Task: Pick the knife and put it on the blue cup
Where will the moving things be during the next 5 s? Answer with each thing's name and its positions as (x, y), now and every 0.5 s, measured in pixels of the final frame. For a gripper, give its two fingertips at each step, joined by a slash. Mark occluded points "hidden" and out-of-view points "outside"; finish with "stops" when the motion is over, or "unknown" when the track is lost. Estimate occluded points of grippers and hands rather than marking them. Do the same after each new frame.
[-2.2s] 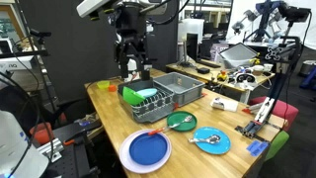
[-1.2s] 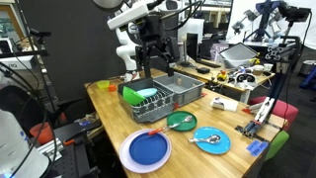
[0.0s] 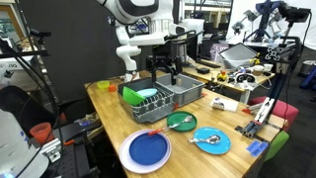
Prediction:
gripper: (173, 85)/(155, 82) (176, 86)/(159, 83) (181, 102)/(166, 96) (183, 106)/(168, 99) (180, 109)/(165, 102) (177, 127)/(164, 119) (173, 136)/(160, 126) (169, 134)/(156, 124) (167, 134)/(154, 125) stops

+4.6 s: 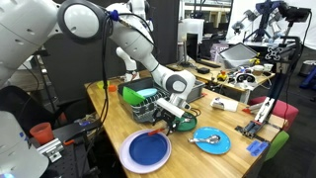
knife with orange handle: (161, 130) (161, 130) (161, 130) (161, 130) (163, 132) (164, 132) (162, 136) (158, 140) (152, 145) (150, 146) (149, 146)
dark blue plate: (149, 148) (149, 148) (148, 149) (147, 148) (139, 142) stops
large lilac plate: (145, 151) (145, 151) (145, 152) (144, 151) (137, 143) stops
gripper: (166, 135)/(154, 126) (165, 135)/(153, 125) (166, 135)/(153, 126) (166, 137)/(157, 130) (164, 134)/(161, 132) (165, 135)/(163, 133) (166, 138)/(164, 136) (159, 142)/(157, 141) (152, 149)/(148, 148) (150, 149)/(147, 148) (149, 149)/(146, 148)

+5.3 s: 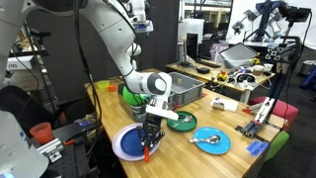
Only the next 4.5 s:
gripper: (146, 152)/(143, 151) (148, 154)/(145, 154) (149, 153)/(146, 153) (149, 152)/(146, 153) (148, 152)/(144, 153) (153, 149)/(140, 152) (156, 143)/(139, 147) (155, 139)/(137, 144) (152, 139)/(133, 143) (152, 139)/(133, 143)

